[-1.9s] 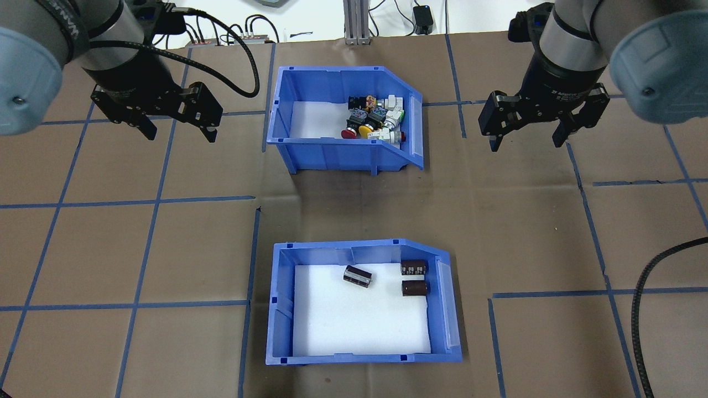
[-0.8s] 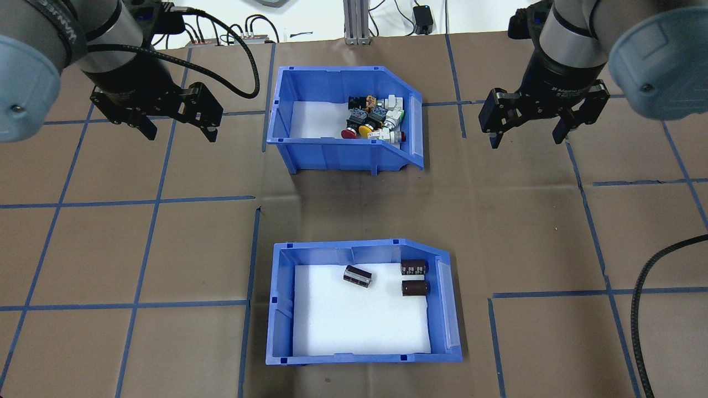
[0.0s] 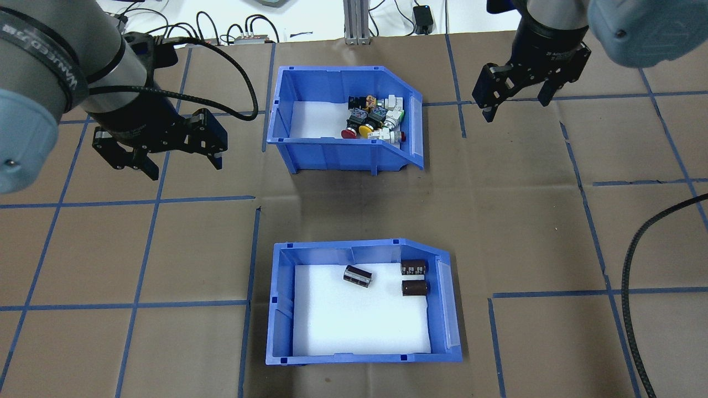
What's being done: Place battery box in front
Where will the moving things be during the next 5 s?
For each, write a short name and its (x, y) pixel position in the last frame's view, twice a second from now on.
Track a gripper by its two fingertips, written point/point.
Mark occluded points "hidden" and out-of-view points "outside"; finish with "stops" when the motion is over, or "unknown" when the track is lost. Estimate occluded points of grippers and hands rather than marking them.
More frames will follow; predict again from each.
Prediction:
blue bin with push buttons: (345, 118) (345, 118) (345, 118) (345, 118) (345, 118) (345, 118) (345, 118) (347, 117) (361, 102) (432, 78) (530, 65)
blue bin with black batteries: (363, 302) (363, 302) (363, 302) (363, 302) (363, 302) (363, 302) (363, 302) (363, 302) (362, 301) (358, 291) (340, 267)
robot's left gripper: (160, 174)/(218, 165) (183, 259)/(238, 227) (228, 348)/(266, 294) outside/(305, 350) outside/(314, 351) outside/(322, 344) (334, 397)/(331, 339) (346, 396)/(343, 345) (348, 372)/(346, 355) (344, 348)/(344, 348) (327, 327)/(327, 327)
robot's right gripper: (488, 118)/(540, 104) (433, 104)/(469, 76) (372, 130)/(389, 93) (335, 156)/(339, 116) (325, 169)/(327, 131) (324, 174)/(325, 142) (323, 158)/(323, 149) (326, 149)/(326, 149) (345, 125)/(345, 125) (421, 91)/(421, 91) (526, 73)/(526, 73)

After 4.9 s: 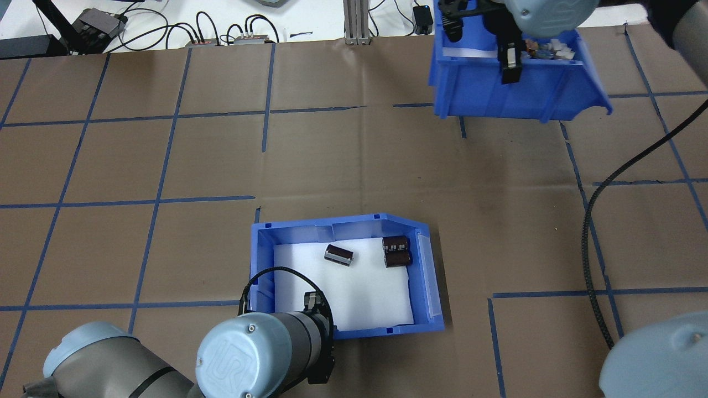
blue bin with push buttons: (517, 62) (579, 77) (594, 101) (588, 117) (586, 121) (586, 123) (583, 148) (581, 177) (573, 200) (545, 217) (503, 234)
blue bin with black batteries: (346, 277) (317, 228) (304, 175) (335, 137) (367, 125) (373, 124) (370, 122) (366, 124) stops
robot's left gripper: (333, 334)/(333, 334) (300, 287)/(300, 287) (286, 223)/(286, 223) (315, 174)/(315, 174) (352, 162)/(352, 162) (359, 159)/(359, 159) (362, 158)/(360, 145) (354, 168)/(350, 130) (330, 164)/(335, 124) (230, 139)/(267, 101) (156, 111)/(215, 99)
robot's right gripper: (505, 75)/(505, 75) (589, 88)/(589, 88) (606, 124)/(606, 124) (605, 144)/(605, 144) (605, 146)/(605, 146) (605, 146)/(605, 146) (601, 166)/(601, 166) (600, 209)/(600, 209) (595, 239)/(595, 239) (557, 251)/(557, 251) (504, 276)/(504, 276)

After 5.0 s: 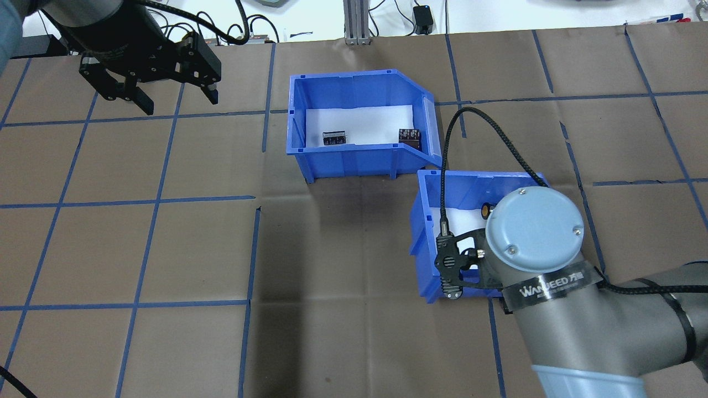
blue bin with push buttons: (500, 235) (463, 238) (422, 235) (408, 236) (406, 242) stops
robot's left gripper: (154, 110)/(213, 100) (144, 123)/(202, 130) (133, 134)/(192, 143) (132, 134)/(191, 143) (132, 134)/(191, 143) (132, 134)/(191, 143) (132, 132)/(191, 142) (132, 130)/(192, 139) (133, 132)/(192, 141) (133, 134)/(192, 143) (134, 138)/(193, 146)
robot's right gripper: (501, 277)/(501, 277) (458, 291)/(458, 291) (415, 284)/(415, 284) (396, 294)/(394, 274) (395, 311)/(391, 259) (403, 304)/(399, 249) (438, 268)/(450, 212) (487, 201)/(531, 164) (505, 126)/(567, 116) (500, 105)/(563, 104) (496, 111)/(557, 109)

